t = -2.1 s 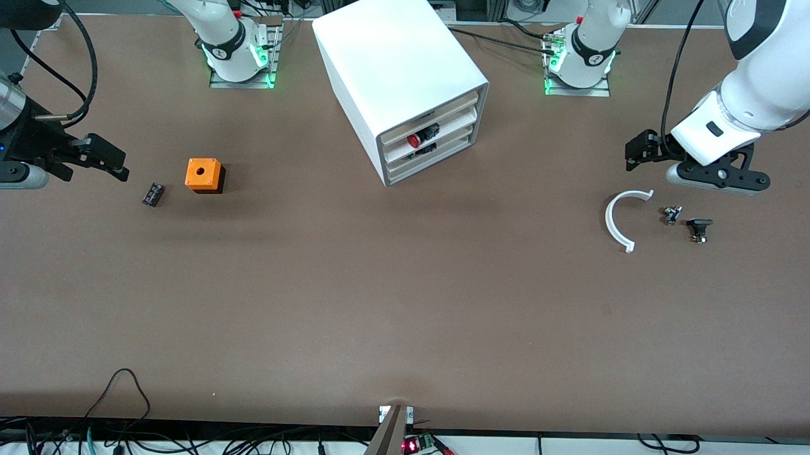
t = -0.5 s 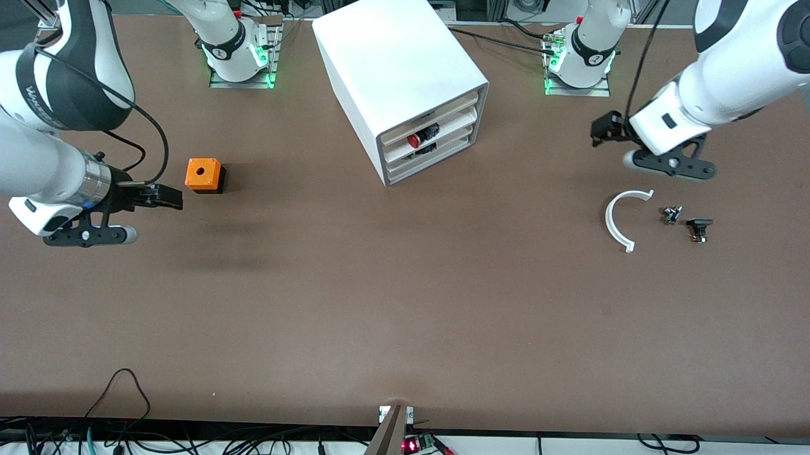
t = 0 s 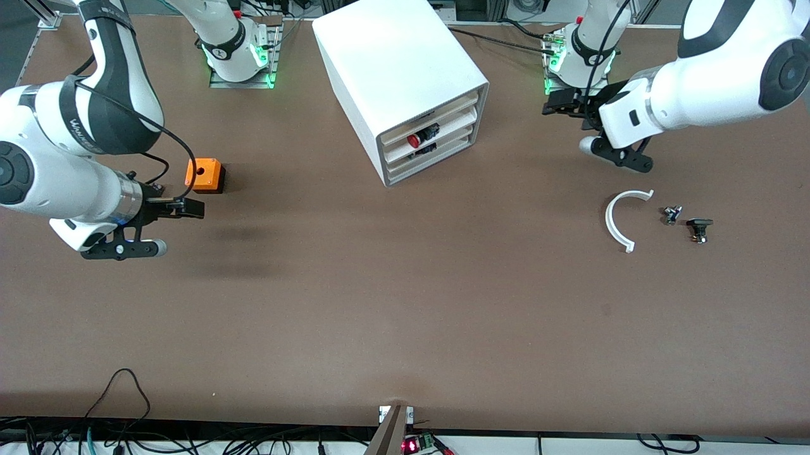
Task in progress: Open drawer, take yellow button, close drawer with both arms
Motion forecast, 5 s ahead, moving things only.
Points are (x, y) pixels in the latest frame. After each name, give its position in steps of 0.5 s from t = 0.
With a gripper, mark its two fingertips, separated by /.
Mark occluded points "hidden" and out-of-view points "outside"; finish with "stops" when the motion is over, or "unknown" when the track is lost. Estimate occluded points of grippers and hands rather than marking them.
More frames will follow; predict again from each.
white top drawer: (414, 86) (414, 86) (414, 86) (414, 86) (414, 86) (414, 86) (414, 86) (414, 86) (425, 104) (438, 124) (447, 139)
robot's left gripper: (544, 110)/(580, 125) (492, 115)/(519, 129) (464, 127)/(485, 150) (456, 133)/(467, 156) (455, 116)/(462, 138) (454, 104)/(461, 124) (447, 103)/(452, 119) (445, 106)/(446, 110) (455, 122)/(456, 126) (471, 144)/(472, 148) (490, 167)/(490, 171)
robot's right gripper: (157, 215)/(199, 214) (167, 218)/(209, 219) (190, 212)/(231, 219) (212, 207)/(253, 219) (231, 202)/(269, 220) (259, 196)/(292, 221) (275, 192)/(304, 221) (297, 190)/(323, 223) (337, 193)/(361, 227) (379, 189)/(402, 221) (423, 162)/(448, 191)

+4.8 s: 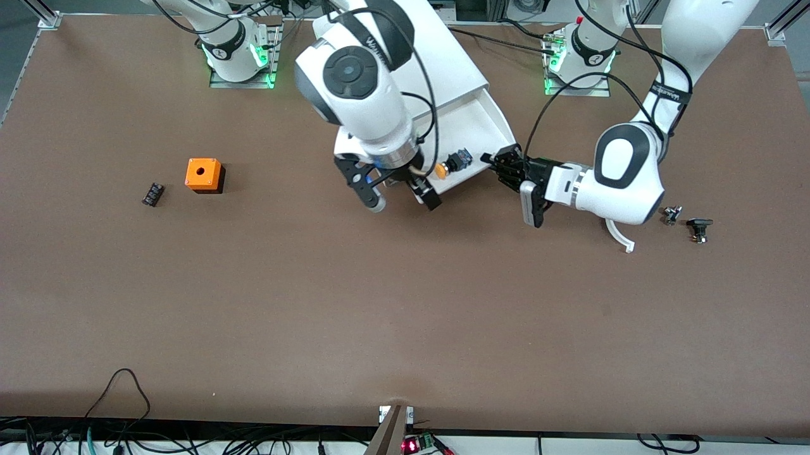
white top drawer: (444, 134) (451, 145) (454, 152) (454, 152) (454, 152) (454, 152) (454, 152) (454, 152) (448, 143) (442, 134) (436, 124)
yellow button with black body: (453, 163) (459, 174) (462, 181) (462, 181) (442, 190) (389, 210) (326, 231) (236, 257) (222, 260) (216, 261) (210, 262)
robot's left gripper: (481, 157)/(481, 161) (492, 172)/(493, 176) (496, 167)/(501, 185) (511, 162)/(521, 182) (514, 149)/(538, 163) (552, 168)/(592, 179) (574, 195)/(621, 203) (529, 225)/(571, 220) (488, 222)/(523, 209) (461, 199)/(494, 184) (446, 177)/(480, 165)
robot's right gripper: (405, 175)/(429, 206) (438, 159)/(462, 187) (454, 164)/(476, 193) (459, 167)/(477, 191) (462, 170)/(471, 183) (436, 187)/(448, 198) (318, 221)/(334, 229) (228, 246)/(246, 247) (196, 260)/(212, 261) (196, 259)/(210, 260) (202, 256)/(215, 257)

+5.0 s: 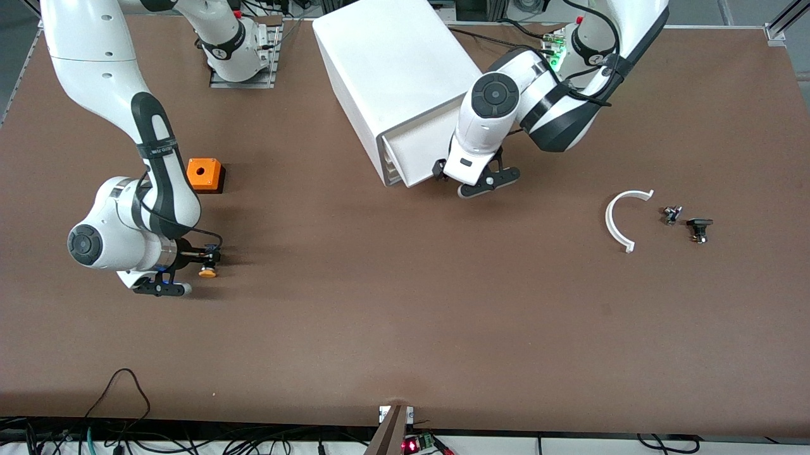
white top drawer: (435, 124) (425, 106) (421, 99) (417, 92) (414, 86) stops
robot's left gripper: (445, 177)/(479, 165) (436, 161)/(470, 151) (430, 149)/(464, 140) (427, 144)/(461, 135) (423, 139)/(458, 130) (422, 137)/(457, 128) (432, 144)/(467, 135) (482, 176)/(522, 172) (550, 185)/(594, 187) (613, 202)/(661, 215) (646, 203)/(693, 216)
robot's right gripper: (202, 256)/(215, 257) (193, 260)/(219, 261) (161, 264)/(196, 264) (102, 229)/(146, 227) (71, 179)/(120, 180) (64, 163)/(115, 164) stops

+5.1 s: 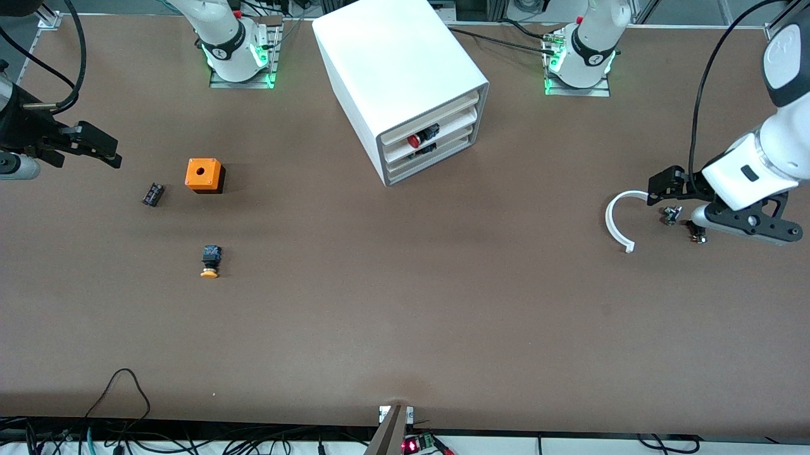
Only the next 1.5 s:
robot's left gripper: (649, 201)/(698, 214) (652, 177)/(701, 186) (655, 176)/(705, 182) unknown

